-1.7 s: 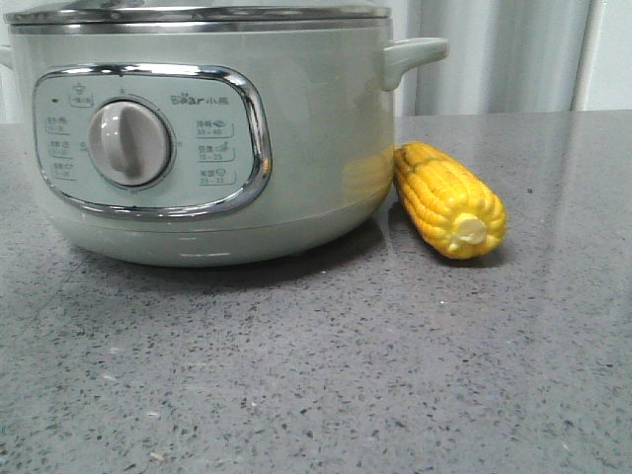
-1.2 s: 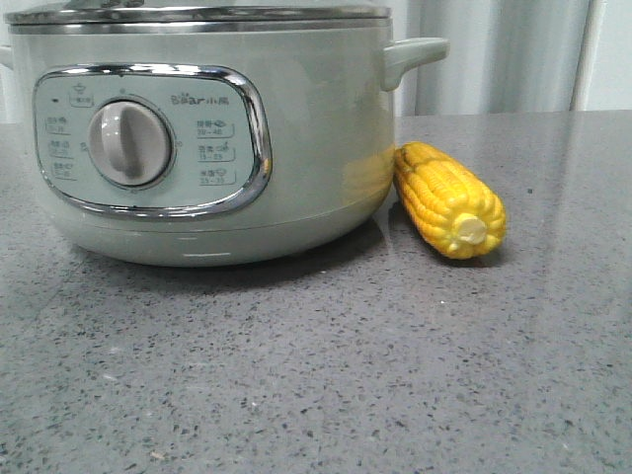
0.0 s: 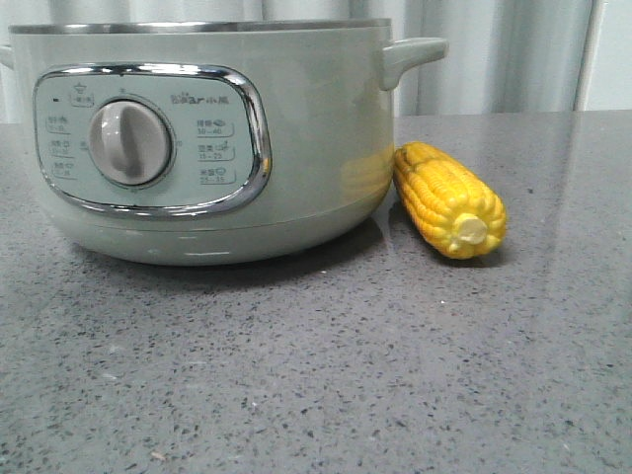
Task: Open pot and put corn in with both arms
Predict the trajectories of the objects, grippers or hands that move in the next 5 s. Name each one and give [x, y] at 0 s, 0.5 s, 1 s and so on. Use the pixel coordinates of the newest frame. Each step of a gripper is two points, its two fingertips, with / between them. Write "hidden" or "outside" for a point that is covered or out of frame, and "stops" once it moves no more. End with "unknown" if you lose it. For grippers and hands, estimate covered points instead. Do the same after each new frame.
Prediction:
glass pot lid: hidden hidden hidden [4, 152] [6, 177] [9, 205] [10, 216] stops
right gripper: outside outside outside outside outside outside outside outside outside [469, 152]/[537, 168] [425, 183]/[493, 202]

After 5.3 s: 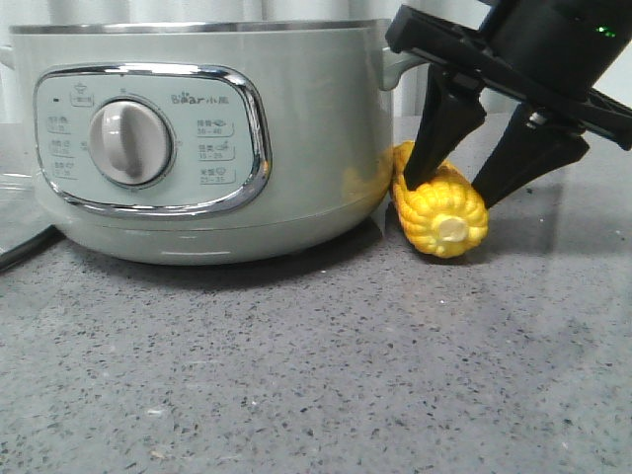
yellow corn cob: [436, 199] [469, 196] [528, 154] [560, 36] [464, 9] [341, 6] [267, 4] [266, 3] hidden hidden hidden
right gripper: [410, 188]/[478, 206] [453, 185]/[506, 196] [518, 142]/[564, 149] outside outside outside outside outside outside outside outside

